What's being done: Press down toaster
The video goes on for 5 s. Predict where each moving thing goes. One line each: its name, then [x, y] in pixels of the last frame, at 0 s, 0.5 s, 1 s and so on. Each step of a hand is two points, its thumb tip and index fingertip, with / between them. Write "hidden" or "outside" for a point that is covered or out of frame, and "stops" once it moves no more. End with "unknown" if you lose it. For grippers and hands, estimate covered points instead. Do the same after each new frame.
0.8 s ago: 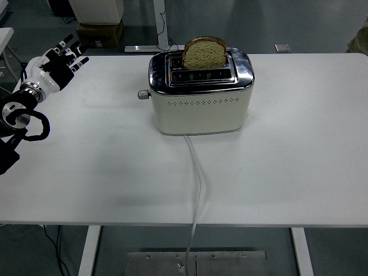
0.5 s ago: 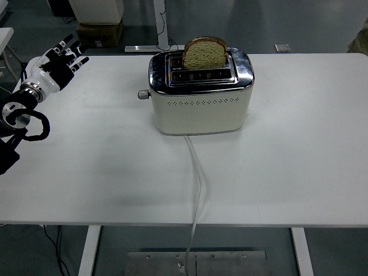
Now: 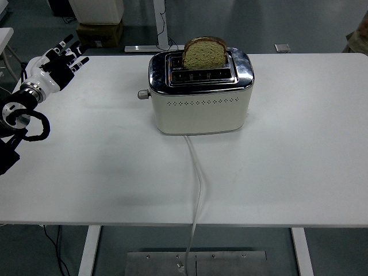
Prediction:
black and white robot hand: [79, 43]/[72, 36] [81, 44]/[74, 38] [81, 41]/[74, 32] [84, 36]/[78, 21] [94, 68]/[101, 37] [95, 123]/[121, 81] [101, 130]/[126, 90] [107, 130]/[130, 92] [115, 129]/[138, 92] [122, 131]/[145, 94] [125, 134]/[148, 97]

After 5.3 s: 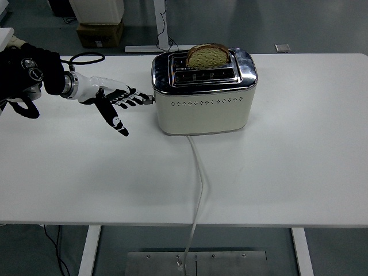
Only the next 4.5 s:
silver toaster lever: [148, 100] [149, 104] [150, 109] [150, 111] [149, 108] [149, 102] [148, 96] stops
slice of bread: [208, 62] [209, 67] [208, 70] [206, 71] [207, 69] [207, 65] [206, 58] stops
black and white robot hand: [127, 135]/[149, 98] [130, 140]/[151, 103] [132, 145]/[151, 108] [130, 149]/[149, 111] [128, 150]/[147, 112] [127, 150]/[145, 114] [122, 138]/[139, 101] [128, 84]/[140, 41] [123, 22]/[120, 0] [97, 5]/[91, 0]

